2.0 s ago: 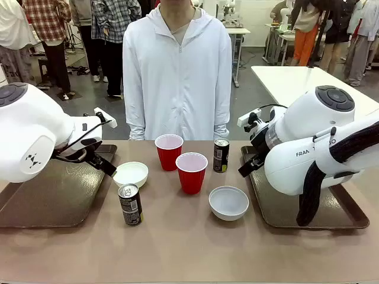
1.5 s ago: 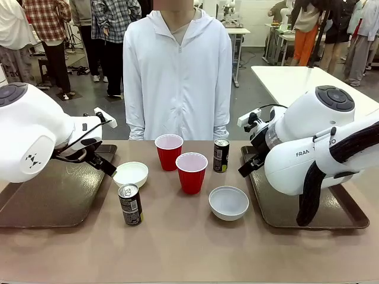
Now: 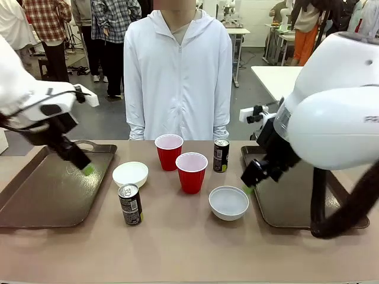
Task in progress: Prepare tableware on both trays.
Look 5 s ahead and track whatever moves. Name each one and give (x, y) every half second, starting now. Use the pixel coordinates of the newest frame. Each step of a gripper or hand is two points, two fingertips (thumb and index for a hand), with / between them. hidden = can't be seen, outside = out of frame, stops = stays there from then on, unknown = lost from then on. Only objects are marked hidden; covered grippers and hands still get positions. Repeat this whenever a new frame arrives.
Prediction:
red plastic cup: (169, 152) (169, 152) (169, 152) (169, 152) (169, 152) (169, 152) (169, 152) (171, 113) (172, 73) (221, 85) (300, 144)
hand on the right: outside outside outside outside (211, 138)/(217, 141) (185, 135)/(195, 145) (168, 151)/(175, 158) (165, 120)/(173, 124) (162, 88)/(172, 90) (211, 86)/(230, 88) (284, 143)/(304, 143)
robot's left gripper: (94, 171)/(74, 156) (79, 170)/(60, 159) (61, 148)/(52, 149) outside outside outside outside outside outside (47, 125)/(23, 121) (105, 137)/(81, 134)
robot's right gripper: (270, 174)/(244, 185) (284, 185)/(257, 193) (316, 138)/(301, 136) outside outside outside stops

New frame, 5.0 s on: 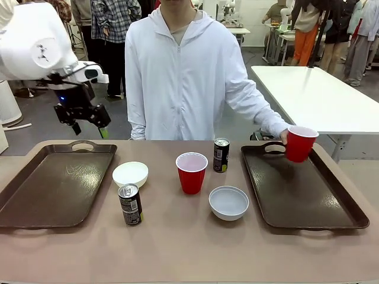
red plastic cup: (300, 144) (304, 149) stops
black drink can: (130, 205) (130, 205) (130, 205) (130, 205) (130, 205) (130, 205) (130, 205) (130, 205) (130, 205) (130, 204) (126, 168)
white bowl: (130, 175) (130, 175) (130, 175) (130, 175) (130, 175) (128, 175) (117, 174) (94, 169) (63, 167) (35, 160) (42, 162)
hand on the left: outside outside outside outside outside outside outside (156, 134)/(156, 139) (149, 170)/(128, 179) (144, 196)/(119, 210) (138, 164)/(119, 176)
hand on the right: (284, 143)/(304, 143) (281, 130)/(292, 128) (259, 139)/(265, 135) outside outside outside outside outside outside outside outside
robot's left gripper: (105, 137)/(81, 134) (115, 162)/(93, 154) (125, 170)/(104, 160) (123, 175)/(108, 167) (120, 173)/(113, 169) (117, 173)/(116, 172) (117, 171)/(117, 170) (89, 167)/(88, 166) (46, 162)/(44, 162) (19, 160)/(18, 160) (25, 160)/(23, 160)

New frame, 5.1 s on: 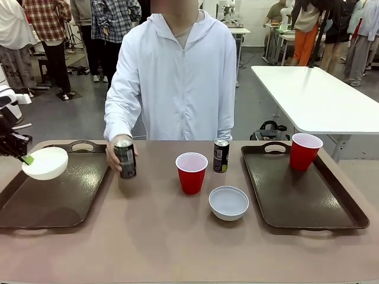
black drink can: (126, 159) (79, 143) (62, 151) stops
white bowl: (45, 163) (29, 173) (0, 175) (1, 171) (24, 174) (49, 183) (52, 188) stops
hand on the left: (137, 155)/(118, 166) (89, 142)/(70, 149) (72, 151)/(55, 150) (91, 145)/(81, 143) outside outside outside outside outside outside outside
robot's left gripper: (29, 162)/(28, 162) (18, 167)/(17, 167) outside outside (17, 166)/(16, 166) (36, 184)/(35, 184) (43, 187)/(36, 187) (36, 189)/(19, 186) (22, 190)/(6, 185) (19, 187)/(1, 183) (20, 187)/(1, 183)

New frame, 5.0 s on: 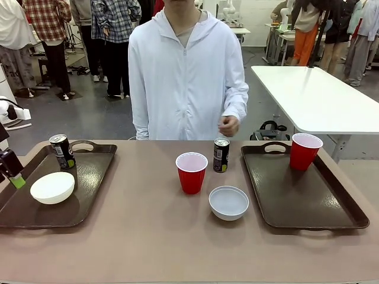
black drink can: (221, 155) (221, 155) (216, 146) (204, 121) (193, 98) (181, 74) (260, 134) (278, 158) stops
hand on the right: (220, 123)/(219, 127) (213, 144)/(230, 149) (207, 144)/(217, 151) (196, 115)/(203, 127) (184, 93)/(188, 102) (172, 71)/(172, 77) (249, 131)/(261, 130) (269, 161)/(285, 157) outside outside outside
robot's left gripper: (20, 187)/(1, 183) (18, 170)/(6, 171) outside outside outside outside stops
robot's right gripper: outside outside outside/(372, 168) (351, 147)/(325, 154) (337, 148)/(307, 155) (338, 148)/(308, 156) (318, 156)/(284, 154) (360, 164)/(317, 163) (353, 165)/(312, 164) (312, 168)/(277, 166) (279, 174)/(248, 173)

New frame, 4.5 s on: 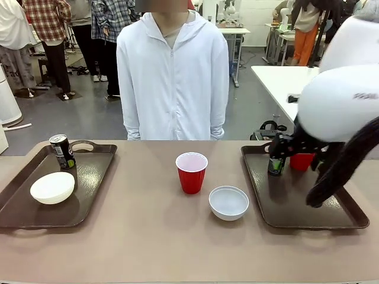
red plastic cup: (192, 172) (192, 172) (192, 172) (192, 172) (192, 172) (192, 172) (192, 173) (189, 163) (174, 117) (159, 70) (98, 131)
hand on the left: outside outside outside outside outside outside outside (198, 163)/(182, 173) (184, 120)/(171, 127) (171, 77)/(160, 82) (115, 134)/(88, 137)
robot's right gripper: (312, 168)/(277, 166) (279, 174)/(248, 173) (279, 173)/(247, 172) (277, 177)/(246, 176) (260, 184)/(230, 186) (255, 187)/(226, 192) (251, 187)/(225, 193) (266, 189)/(238, 198) (290, 188)/(259, 197) (278, 187)/(249, 195) (263, 182)/(237, 188)

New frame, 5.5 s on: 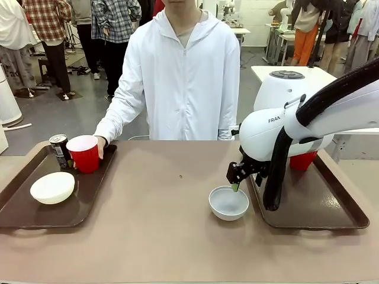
light grey bowl: (229, 203) (230, 202) (232, 198) (229, 194) (234, 182) (273, 174) (303, 167) (294, 177) (288, 187) stops
hand on the left: (101, 158)/(72, 160) (104, 137)/(99, 134) outside outside outside outside outside outside outside outside outside
robot's right gripper: (255, 186)/(236, 189) (249, 192)/(242, 194) (246, 193)/(245, 193) (246, 192)/(245, 192) (253, 178)/(253, 178) (297, 169)/(296, 168) (324, 166)/(323, 166) (316, 175)/(316, 175) (310, 184)/(302, 184) (315, 182)/(299, 181) (324, 172)/(293, 170)

